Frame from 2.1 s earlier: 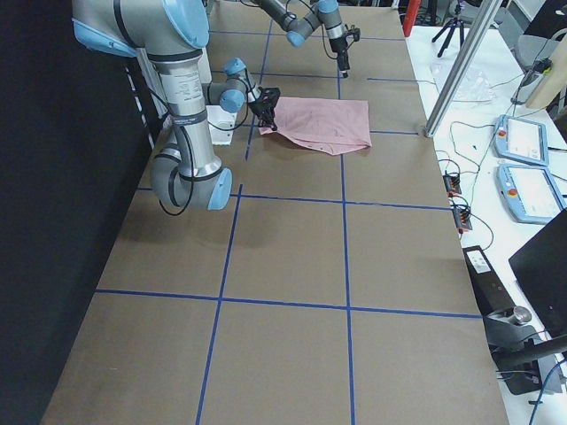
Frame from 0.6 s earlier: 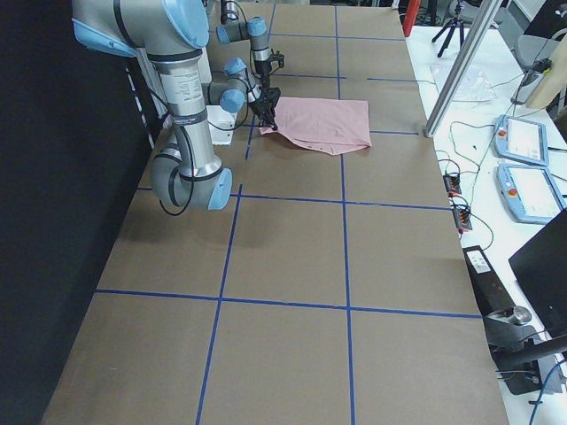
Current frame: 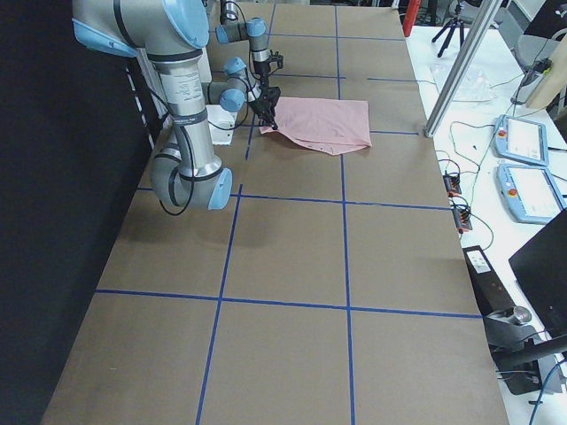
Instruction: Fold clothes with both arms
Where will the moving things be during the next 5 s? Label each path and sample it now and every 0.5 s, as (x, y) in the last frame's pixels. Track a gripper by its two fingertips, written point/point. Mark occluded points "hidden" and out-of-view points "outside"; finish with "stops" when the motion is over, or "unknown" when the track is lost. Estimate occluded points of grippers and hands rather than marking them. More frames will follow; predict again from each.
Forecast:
pink cloth: (322, 123) (322, 123) (321, 123) (321, 123) (319, 122) (305, 122) (297, 123) (301, 125) (305, 126) stops
robot's left gripper: (268, 97)/(268, 101) (266, 98)/(265, 102) (265, 99)/(264, 102) (265, 100)/(264, 101) (263, 96)/(263, 96) (254, 73)/(254, 73) (256, 64)/(256, 64) (277, 70)/(277, 70) (300, 80)/(300, 80) (334, 82)/(333, 87) (340, 74)/(336, 84)
robot's right gripper: (276, 129)/(276, 130) (276, 129)/(276, 130) (277, 129)/(277, 130) (277, 130)/(277, 130) (276, 130)/(276, 130) (269, 117)/(269, 118) (265, 115)/(264, 116) (284, 121)/(284, 122) (311, 129)/(311, 130) (346, 134)/(345, 141) (350, 126)/(350, 138)

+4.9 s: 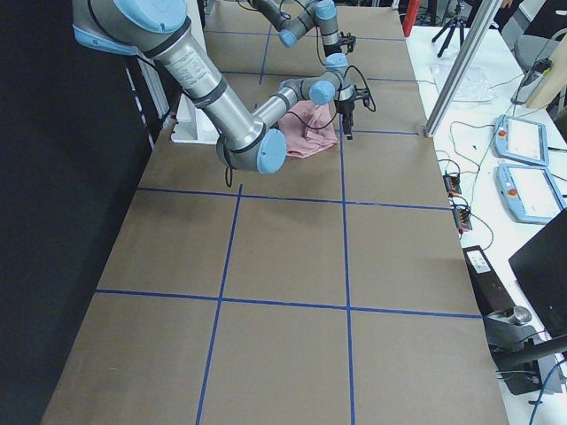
robot's left gripper: (340, 75)/(336, 85) (339, 69)/(335, 78) (345, 41)/(338, 50) outside/(348, 9) outside outside outside/(317, 1) outside/(318, 1) outside/(317, 1) outside outside
robot's right gripper: (351, 127)/(350, 140) (349, 122)/(348, 136) (353, 133)/(358, 150) (356, 191)/(369, 212) (316, 265)/(321, 295) (287, 288)/(288, 321) (286, 288)/(287, 321) (284, 289)/(285, 322) (285, 287)/(286, 320) stops

